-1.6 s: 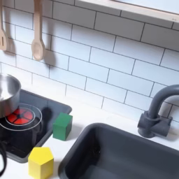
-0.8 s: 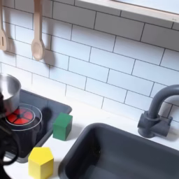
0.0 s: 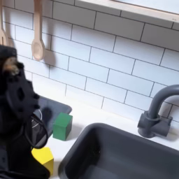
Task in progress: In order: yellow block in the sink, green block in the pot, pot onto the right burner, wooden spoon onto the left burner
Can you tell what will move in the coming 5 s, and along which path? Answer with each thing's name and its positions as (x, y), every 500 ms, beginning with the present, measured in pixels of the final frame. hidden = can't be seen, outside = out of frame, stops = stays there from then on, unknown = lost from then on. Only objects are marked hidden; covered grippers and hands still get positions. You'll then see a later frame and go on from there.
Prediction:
yellow pentagonal block: (41, 163) (41, 163) (41, 163) (41, 163) (41, 163) (41, 163) (41, 163) (40, 163) (38, 163) (36, 164) (36, 164)
gripper: outside (17, 176) (19, 174) (17, 175) (22, 173) (33, 166) (38, 165) (36, 168) (33, 169) (32, 166) (34, 166)

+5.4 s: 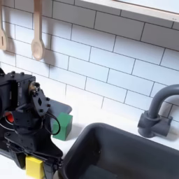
yellow pentagonal block: (36, 164) (40, 163) (44, 161) (48, 159) (60, 161) (74, 165) (83, 167) (89, 169) (92, 172) (95, 175) (98, 178)
gripper: (35, 165) (35, 164) (34, 162) (45, 160) (59, 161) (75, 164) (84, 165) (89, 168) (93, 172) (95, 172) outside

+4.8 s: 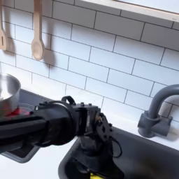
yellow pentagonal block: (98, 178) hidden hidden hidden hidden (107, 178) stops
gripper: outside outside outside outside outside outside (96, 166) (93, 146) (80, 126) (66, 121) (57, 120)

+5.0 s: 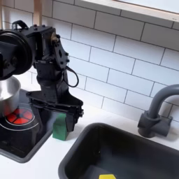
green block: (63, 126) (63, 126) (63, 126) (63, 126) (61, 129) (61, 128) (53, 118) (33, 106) (22, 99) hidden hidden
gripper: (57, 120) (58, 124) (60, 127) (62, 126) (62, 127) (63, 128) (56, 115) (38, 102) (18, 89) (2, 75) outside

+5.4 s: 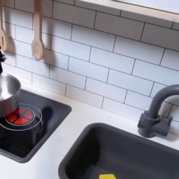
gripper: outside outside outside outside outside outside outside outside outside outside (5, 83)

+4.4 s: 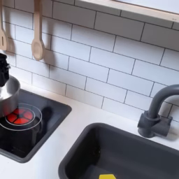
gripper: outside (2, 79) (10, 88) (6, 91) (4, 95) (4, 97) (6, 96) (9, 88) (9, 97) (11, 105) (11, 106)

